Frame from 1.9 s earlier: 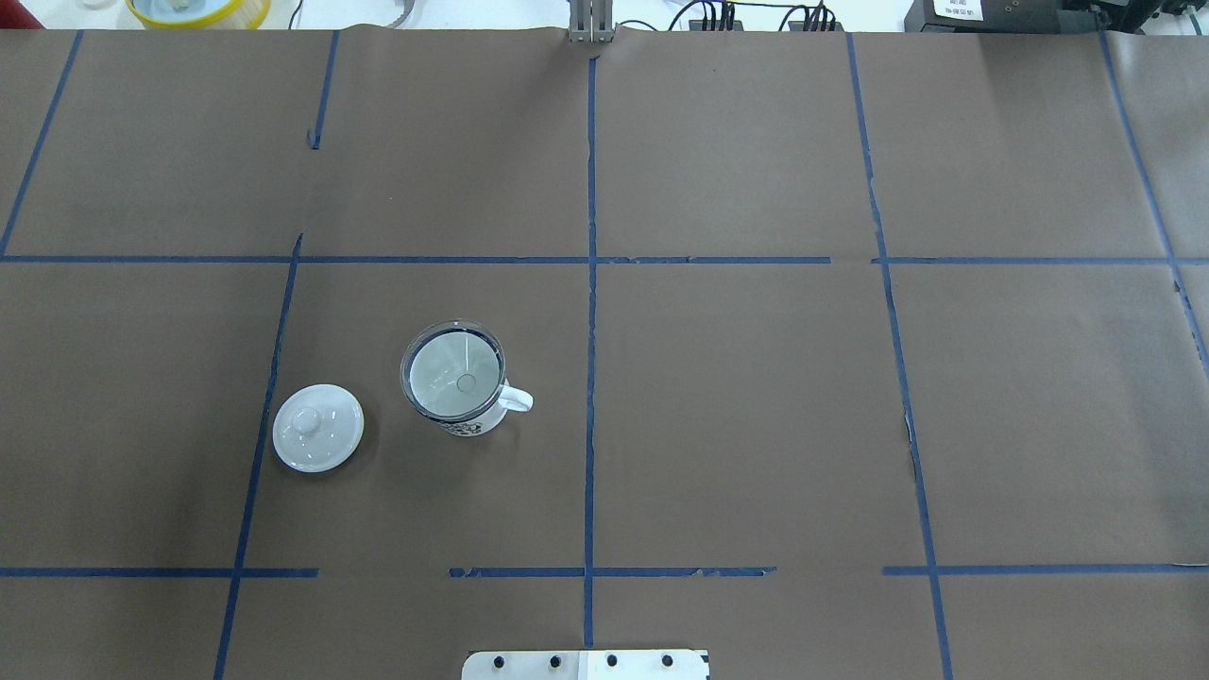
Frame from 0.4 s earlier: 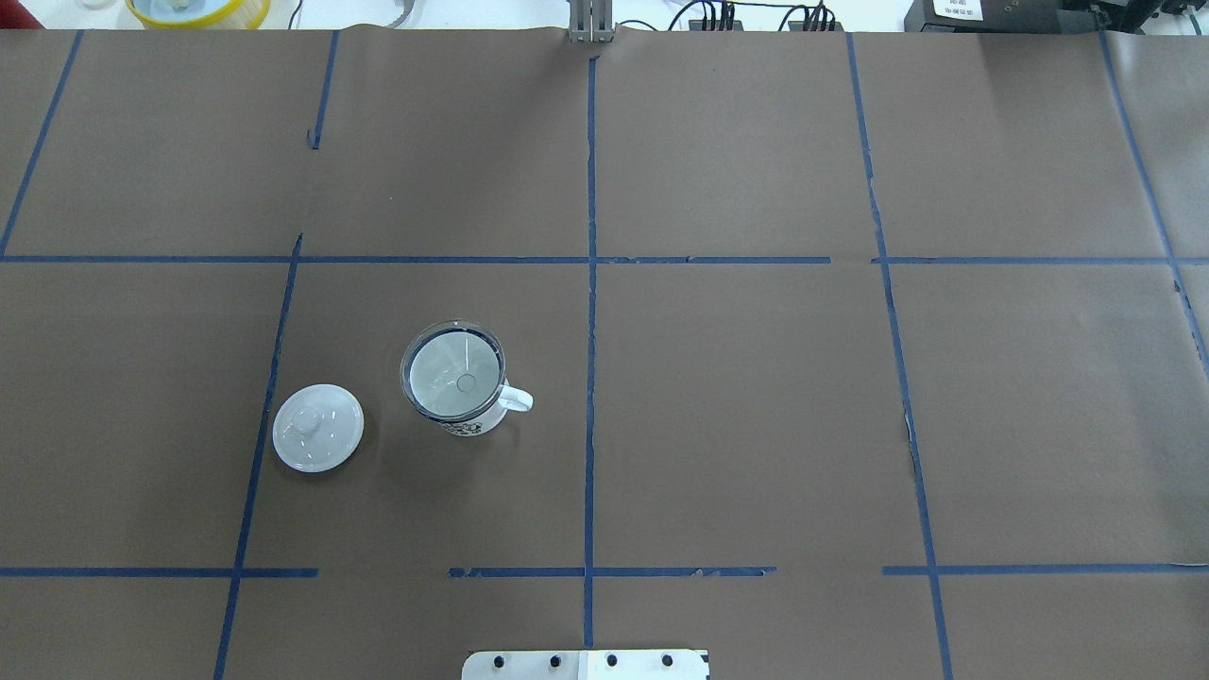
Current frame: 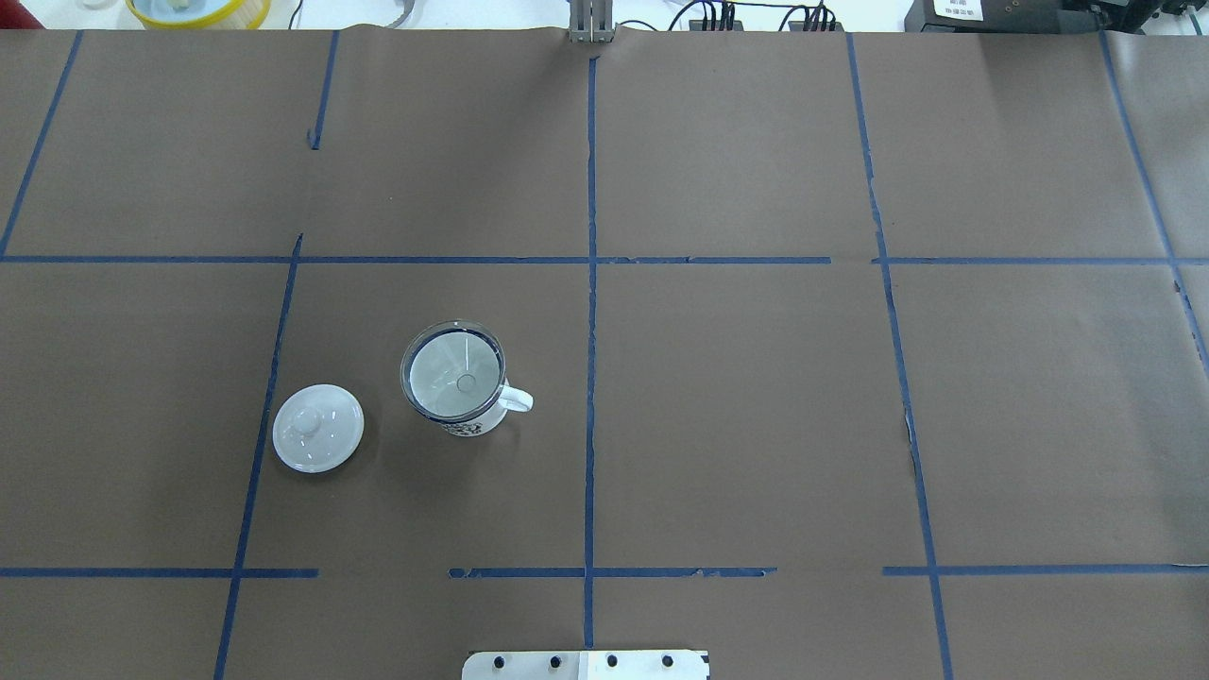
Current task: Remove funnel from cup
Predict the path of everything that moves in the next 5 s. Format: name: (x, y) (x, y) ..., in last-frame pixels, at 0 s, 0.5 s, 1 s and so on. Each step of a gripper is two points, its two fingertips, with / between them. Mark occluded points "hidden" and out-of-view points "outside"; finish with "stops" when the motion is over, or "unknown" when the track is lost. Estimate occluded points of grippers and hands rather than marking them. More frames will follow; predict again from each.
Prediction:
clear funnel: (453, 372) (453, 372) (453, 372) (453, 372) (453, 372) (449, 377) (448, 376) (436, 342) (402, 248) (416, 158) (407, 133)
robot's left gripper: outside (139, 120)/(217, 112) (364, 236)/(440, 211) (446, 338)/(523, 315) (459, 368)/(533, 347) (480, 367)/(515, 358) (495, 363)/(498, 362) (486, 319)/(490, 318) (445, 171)/(449, 169) (435, 73)/(437, 69) (406, 83)/(407, 80)

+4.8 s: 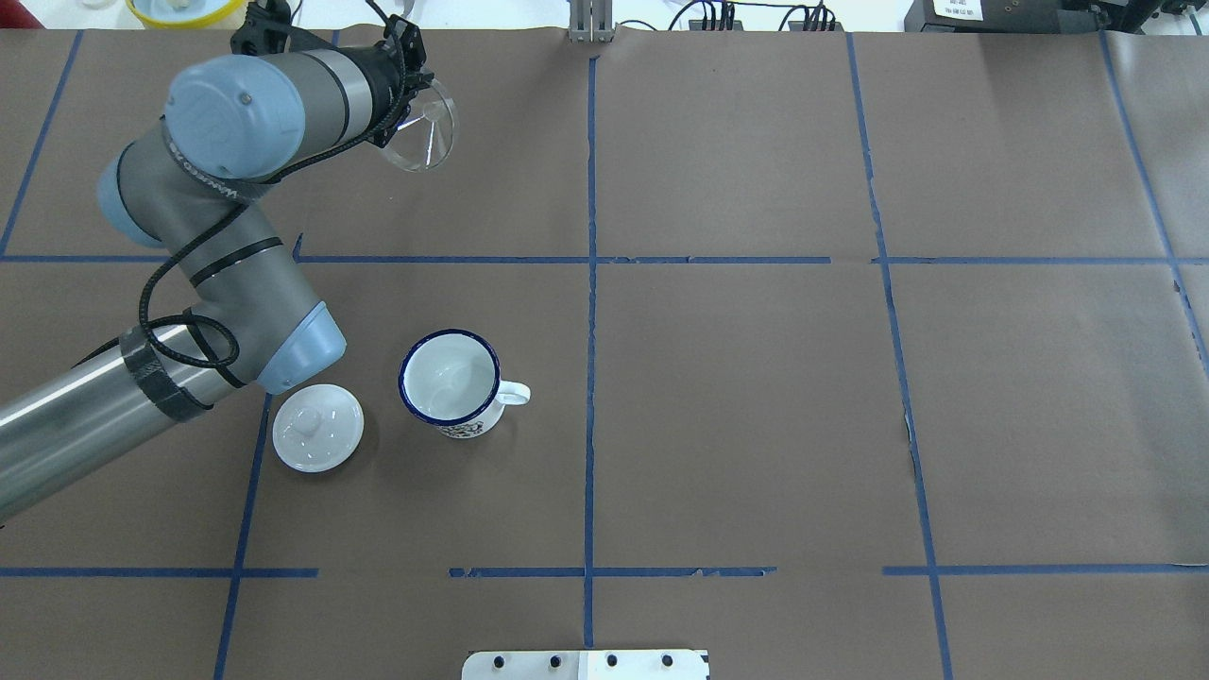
clear funnel: (414, 127) (394, 144) (378, 158) stops
robot's left gripper: (422, 77)/(423, 74) (389, 103)/(390, 100) (380, 130)/(382, 125) (374, 145)/(393, 100) (332, 168)/(375, 122) (244, 202)/(310, 182) (212, 244)/(289, 233) (247, 346)/(324, 346) (260, 391)/(335, 393) (267, 399)/(341, 401) (269, 399)/(342, 402)

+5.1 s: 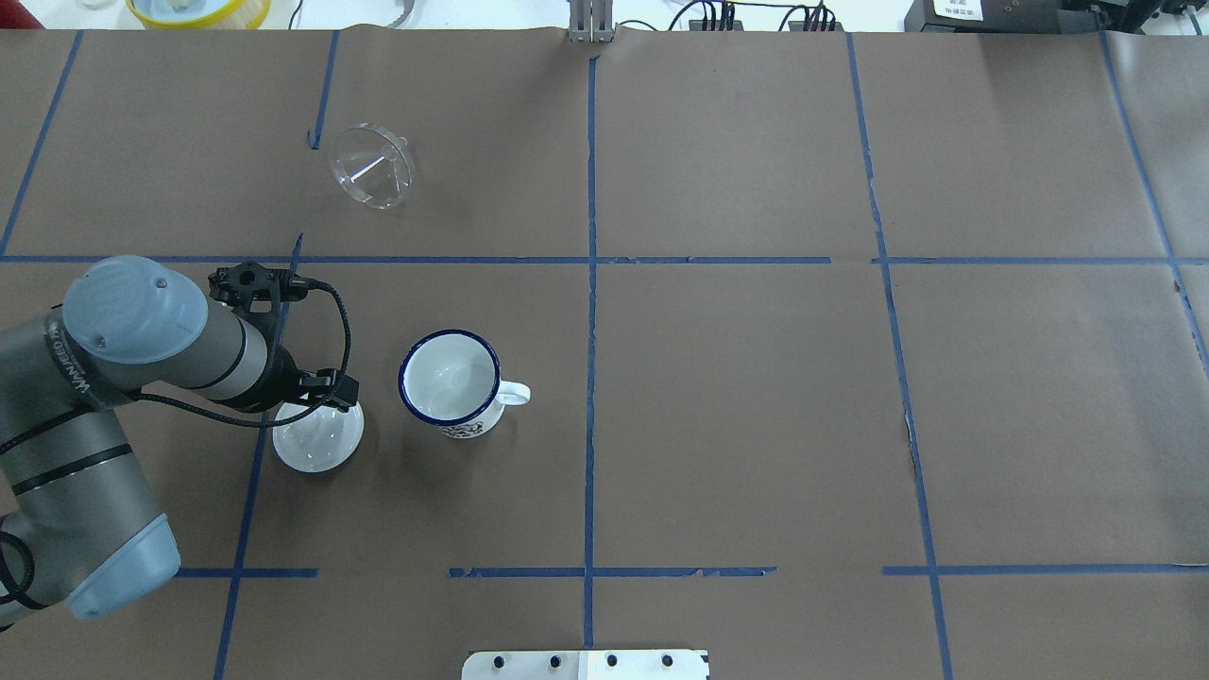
white lid with knob: (317, 429) (317, 429) (317, 429) (316, 421) (329, 398) (341, 375) (368, 361) (413, 358) (434, 365) (442, 374) (444, 374)
robot's left gripper: (269, 400)/(342, 403) (271, 406)/(343, 408) (293, 410)/(326, 411) (295, 405)/(320, 406) (292, 399)/(318, 400) (305, 350)/(333, 349) (373, 334)/(403, 331) (399, 333)/(428, 330) (414, 344)/(442, 342) (421, 355)/(449, 352) (422, 358)/(449, 356)

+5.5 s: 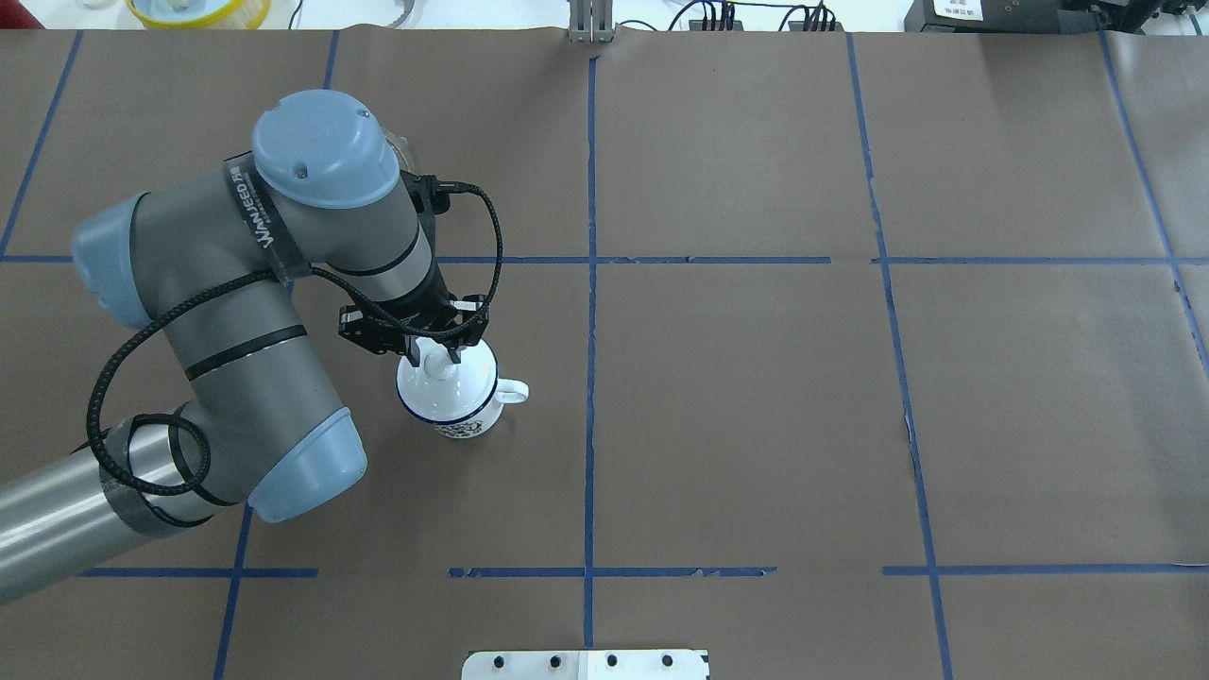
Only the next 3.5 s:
robot's left gripper: (425, 358)/(446, 357) (391, 352)/(469, 346) (293, 254)/(379, 257) outside/(75, 188) outside outside outside outside

